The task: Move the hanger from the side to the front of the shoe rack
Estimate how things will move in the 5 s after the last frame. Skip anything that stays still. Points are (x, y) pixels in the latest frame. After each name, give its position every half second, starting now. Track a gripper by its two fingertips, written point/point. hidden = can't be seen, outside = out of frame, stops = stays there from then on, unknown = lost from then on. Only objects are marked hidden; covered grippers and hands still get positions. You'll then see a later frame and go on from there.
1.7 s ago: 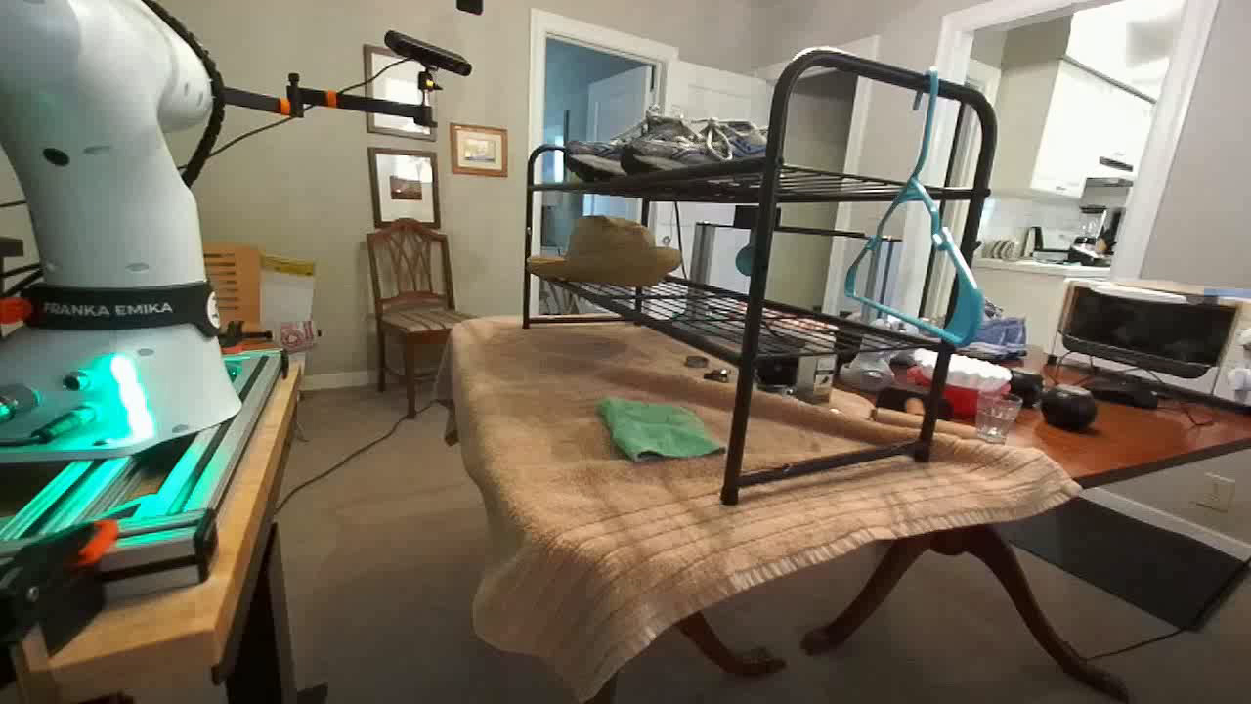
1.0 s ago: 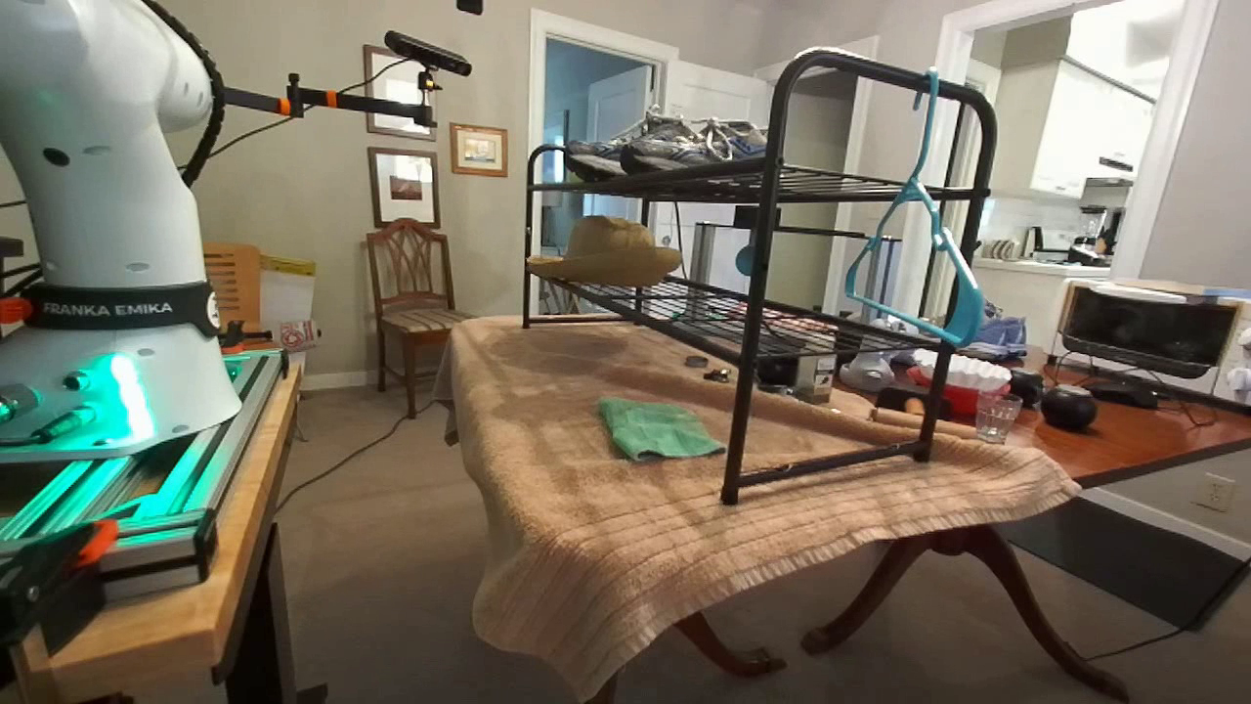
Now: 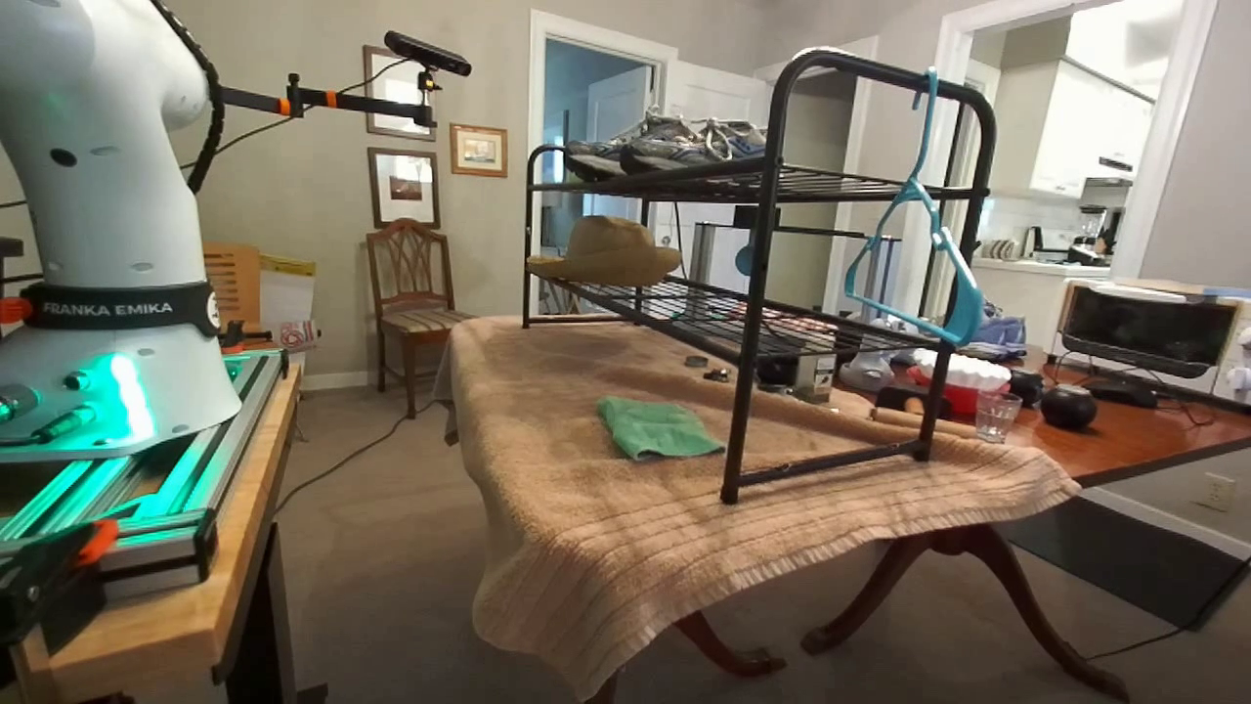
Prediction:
gripper: outside outside outside outside outside outside/(840, 10) outside/(868, 26) (985, 18)/(881, 59) (996, 66)/(896, 98) (997, 85)/(914, 111) (989, 90)/(911, 114)

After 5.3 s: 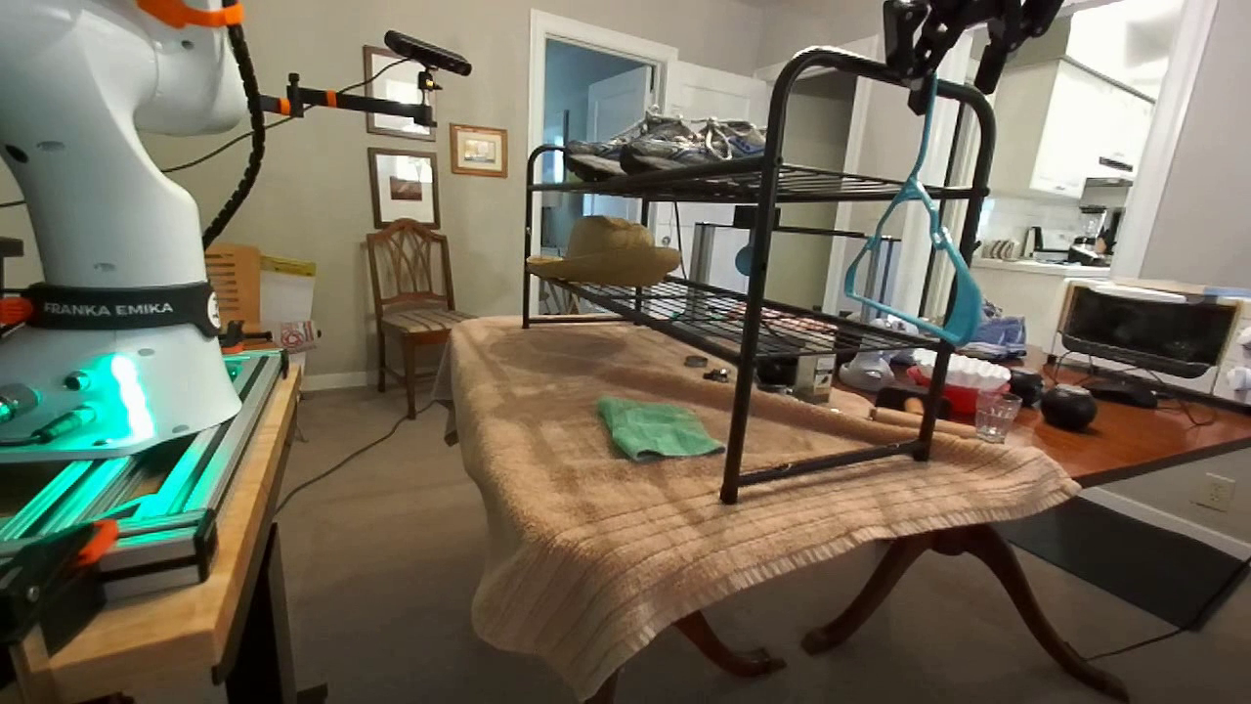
blue plastic hanger: (917, 244) (946, 246) (994, 228) (1019, 211) (1034, 205) (1062, 219) (1114, 212) (1078, 183) (976, 192) (957, 201) (937, 210)
gripper: (977, 94)/(915, 113) (967, 104)/(925, 116) (956, 103)/(947, 106) (966, 86)/(957, 89) (983, 60)/(973, 63) (1006, 79)/(994, 83) (1076, 17)/(1059, 23) outside (873, 7)/(859, 9) (826, 40)/(812, 41) outside/(870, 2)

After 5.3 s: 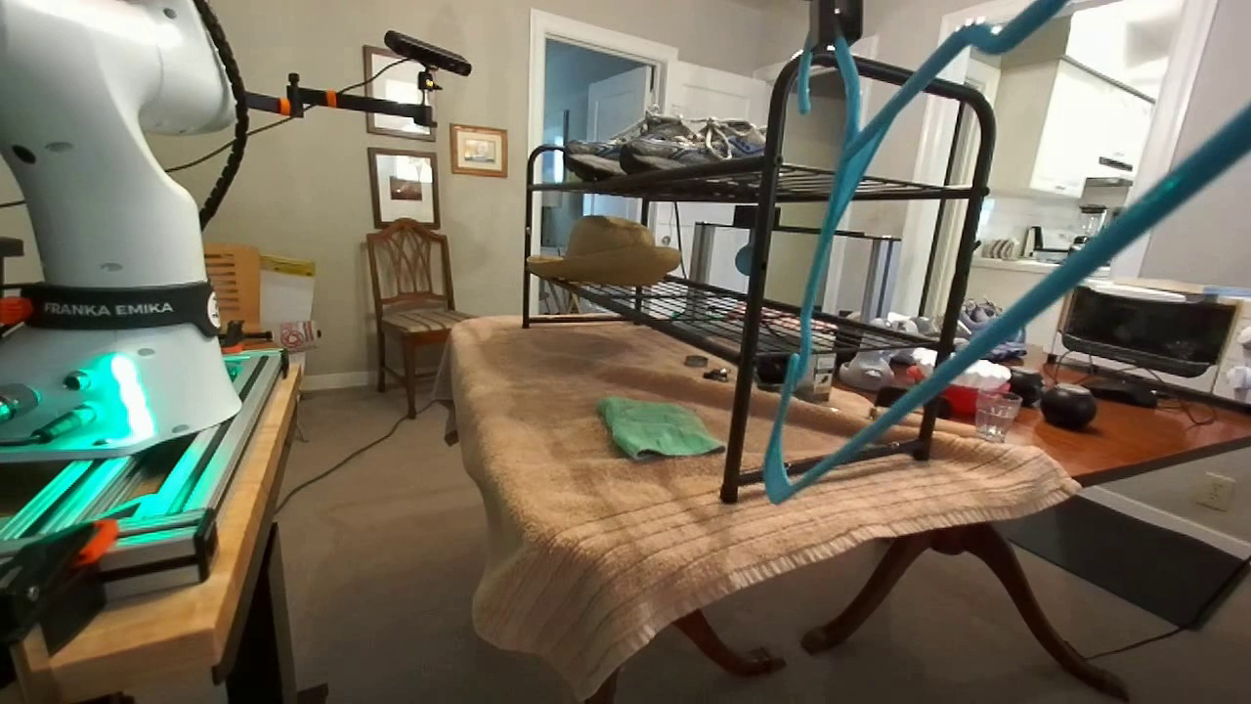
blue plastic hanger: (926, 215) (793, 214) (756, 224) (744, 238) (727, 252) (703, 267) (700, 265) (684, 254) (655, 252) (644, 257) (645, 267)
gripper: (845, 42)/(829, 44) (747, 80)/(736, 80) (710, 95)/(700, 94) (717, 108)/(707, 107) (726, 142)/(717, 141) (721, 147)/(712, 146) (721, 146)/(712, 145) (720, 139)/(711, 138) (710, 150)/(701, 149) (706, 155)/(697, 154) (724, 153)/(670, 145)

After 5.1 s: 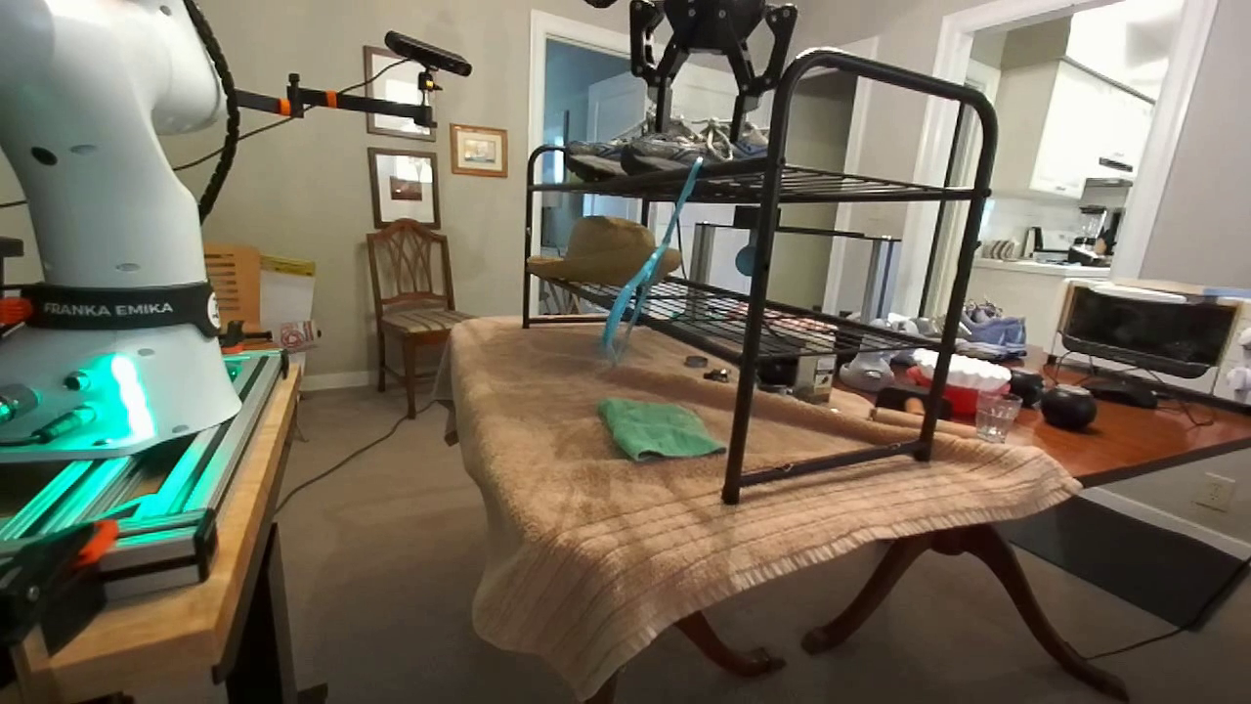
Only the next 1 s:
gripper: (731, 141)/(664, 133) (752, 55)/(653, 59) outside

